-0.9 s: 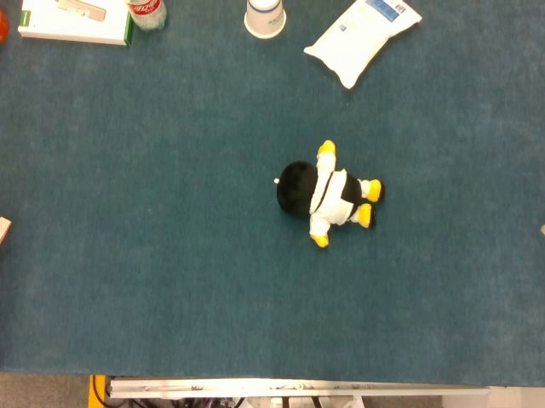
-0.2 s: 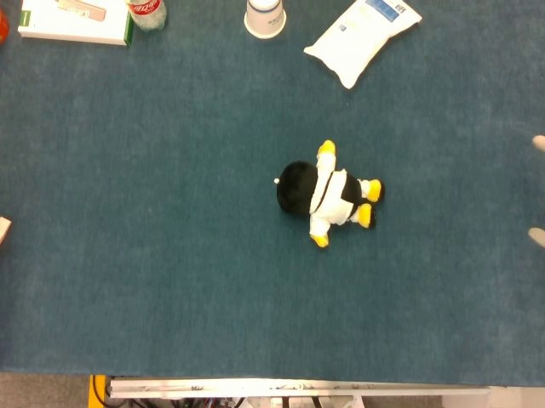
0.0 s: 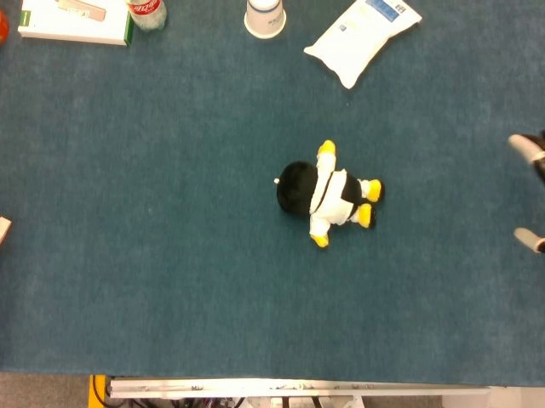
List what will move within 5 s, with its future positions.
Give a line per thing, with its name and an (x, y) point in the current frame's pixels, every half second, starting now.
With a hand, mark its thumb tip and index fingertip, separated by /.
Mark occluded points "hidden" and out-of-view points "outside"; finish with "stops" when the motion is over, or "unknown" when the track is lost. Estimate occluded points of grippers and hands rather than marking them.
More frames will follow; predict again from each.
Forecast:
five-fingered robot hand: (515, 231)/(510, 139) (425, 253)/(403, 158) (350, 231)/(341, 149) (302, 239)/(290, 161) (271, 239)/(257, 165) (272, 227)/(260, 155) (274, 228)/(263, 154) (250, 235)/(238, 162) (267, 239)/(253, 166) (260, 232)/(248, 157) (280, 232)/(268, 155)

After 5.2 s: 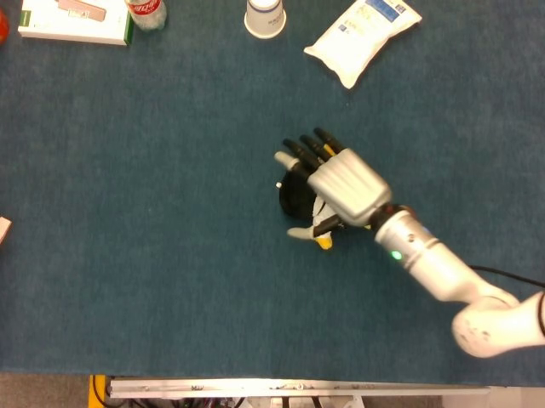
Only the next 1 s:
five-fingered robot hand: (288, 232)/(276, 155) (417, 195)/(404, 102) (526, 211)/(540, 110)

